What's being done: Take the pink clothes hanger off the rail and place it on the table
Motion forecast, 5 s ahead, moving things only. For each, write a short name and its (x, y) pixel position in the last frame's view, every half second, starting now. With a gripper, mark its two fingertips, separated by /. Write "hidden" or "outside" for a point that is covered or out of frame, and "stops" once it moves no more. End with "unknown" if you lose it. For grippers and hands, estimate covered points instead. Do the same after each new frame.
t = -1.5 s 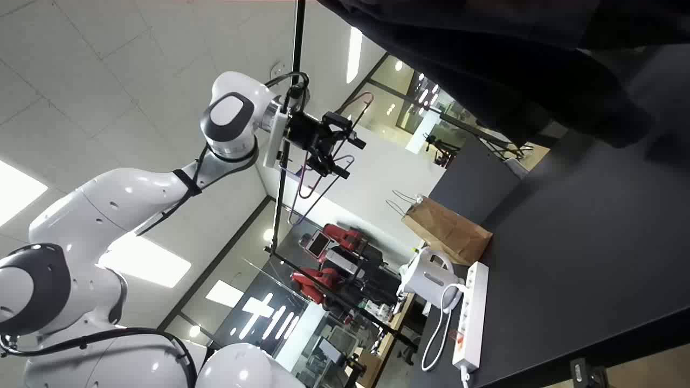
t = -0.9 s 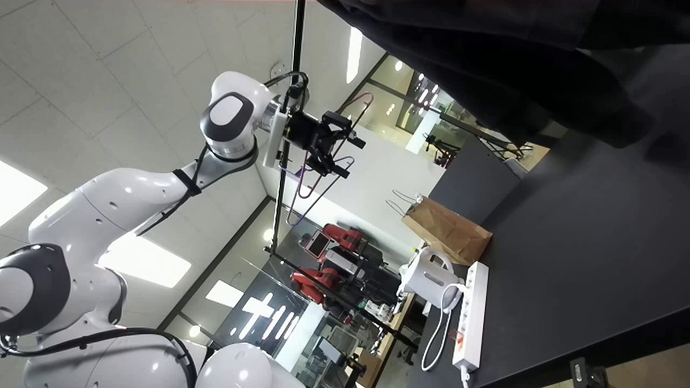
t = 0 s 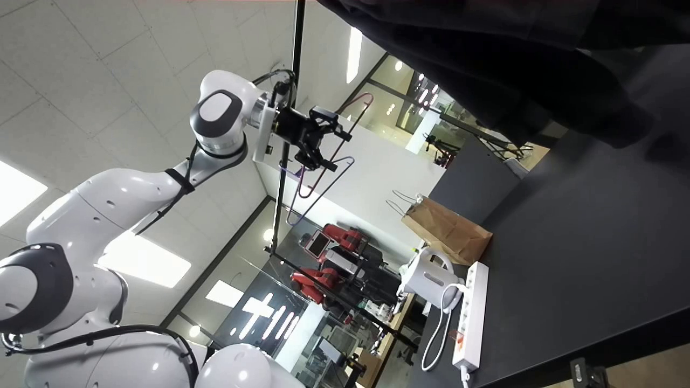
pink clothes hanger: (329, 141) (329, 141) (329, 141) (329, 142) (328, 143) (325, 143) (320, 142) (308, 142) (292, 145) (291, 139) (288, 137)
gripper: (350, 139)/(337, 167) (330, 130)/(319, 159) (311, 127)/(303, 155) (307, 115)/(301, 141) (319, 122)/(316, 142) (323, 131)/(322, 138) (320, 130)/(320, 131) (309, 134)/(309, 135) (298, 136)/(298, 137) (299, 132)/(299, 133) (290, 124)/(290, 125)

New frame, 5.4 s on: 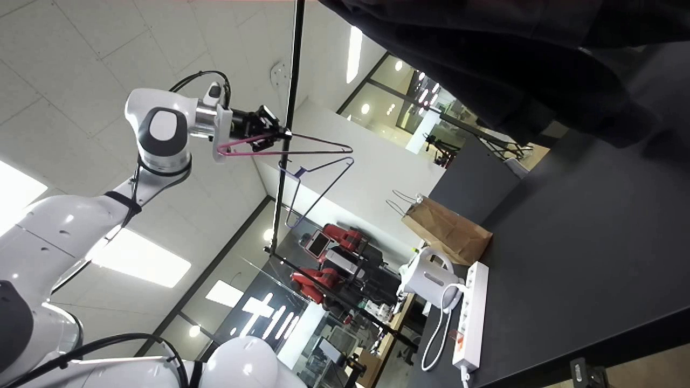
pink clothes hanger: (285, 142) (279, 147) (276, 150) (313, 149) (369, 150) (377, 154) (378, 154) (384, 160) (416, 169) (443, 177) (443, 176)
gripper: (291, 135)/(291, 136) (292, 138)/(291, 139) (293, 145)/(293, 146) (328, 142)/(327, 143) (374, 145)/(374, 146) (384, 149)/(383, 150) (384, 149)/(383, 150) (390, 154)/(389, 155) (429, 162)/(429, 163) (441, 170)/(441, 171) (441, 169)/(441, 170)

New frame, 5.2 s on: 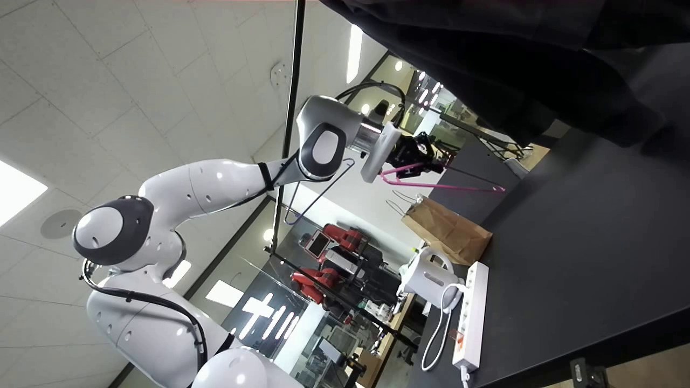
pink clothes hanger: (443, 176) (459, 178) (461, 189) (461, 189) (459, 186) (455, 182) (477, 187) (505, 195) (518, 198) (519, 192) (523, 190)
gripper: (443, 169)/(442, 170) (455, 169)/(455, 170) (457, 180)/(457, 181) (457, 179)/(457, 180) (457, 179)/(457, 180) (451, 173)/(450, 174) (449, 163)/(448, 164) (496, 174)/(496, 175) (509, 188)/(509, 189) (510, 185)/(510, 186) (508, 170)/(507, 171)

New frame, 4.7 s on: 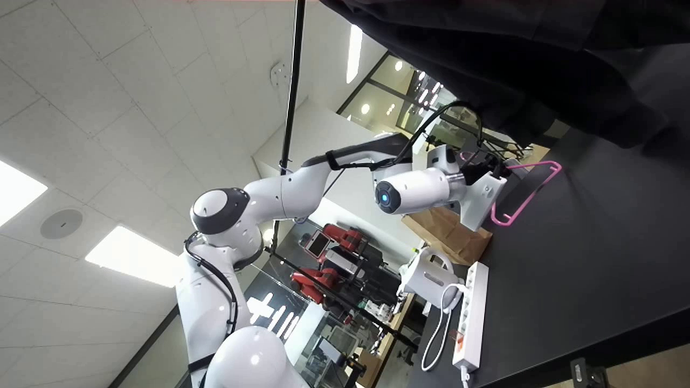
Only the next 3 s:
pink clothes hanger: (520, 186) (527, 194) (533, 203) (539, 212) (545, 215) (551, 211) (557, 207)
gripper: (509, 174)/(508, 175) (515, 181)/(515, 182) (531, 205)/(531, 206) (535, 212)/(534, 213) (542, 225)/(542, 226) (543, 224)/(541, 228) (526, 198)/(518, 217)

